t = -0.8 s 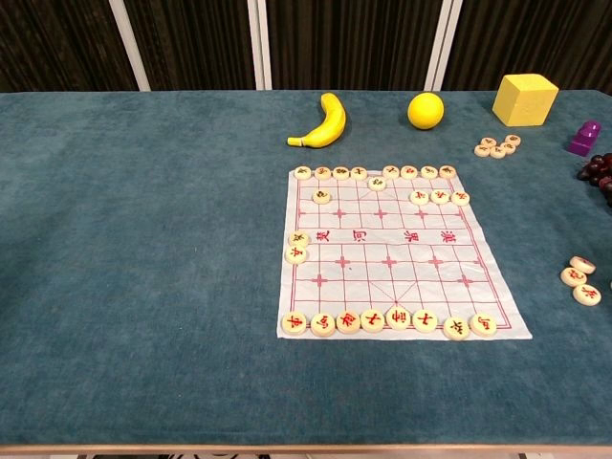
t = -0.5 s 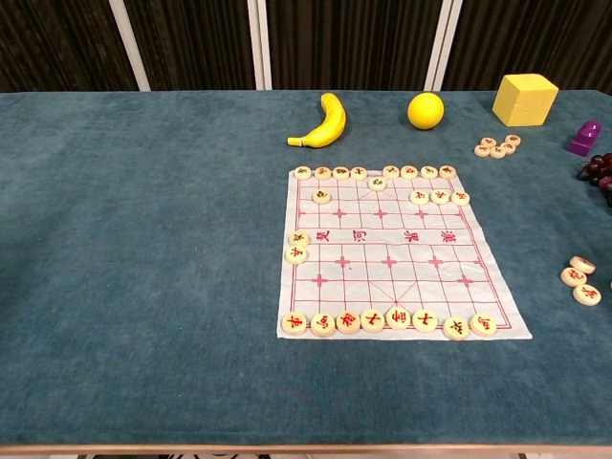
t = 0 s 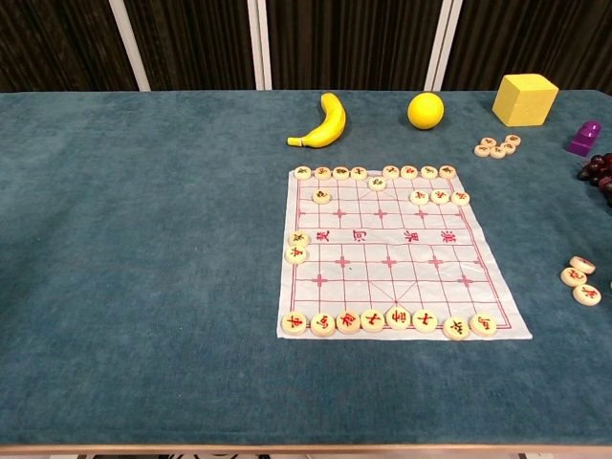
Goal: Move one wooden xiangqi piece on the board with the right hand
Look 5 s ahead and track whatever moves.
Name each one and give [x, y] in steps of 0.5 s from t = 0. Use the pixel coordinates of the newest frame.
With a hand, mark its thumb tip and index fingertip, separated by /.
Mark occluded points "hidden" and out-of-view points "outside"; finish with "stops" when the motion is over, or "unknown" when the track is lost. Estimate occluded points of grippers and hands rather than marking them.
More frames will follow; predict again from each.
right robot hand: outside outside outside outside outside [490, 187]/[475, 156] [477, 200]/[467, 173] [465, 207]/[458, 185] stops

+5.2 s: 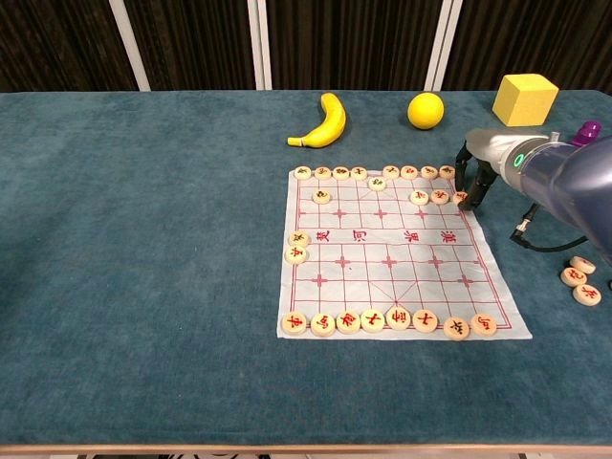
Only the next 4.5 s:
wooden xiangqi piece with red character: [461, 198] [460, 200] [454, 191] [455, 182] [452, 187] [449, 187] stops
right robot hand: [462, 206]/[459, 189] [462, 208]/[460, 191] [457, 199]/[454, 183] [458, 189]/[455, 173] [455, 194]/[452, 178] [452, 195]/[449, 179] [450, 194]/[447, 178] [451, 187]/[447, 169] [454, 161]/[447, 135] outside

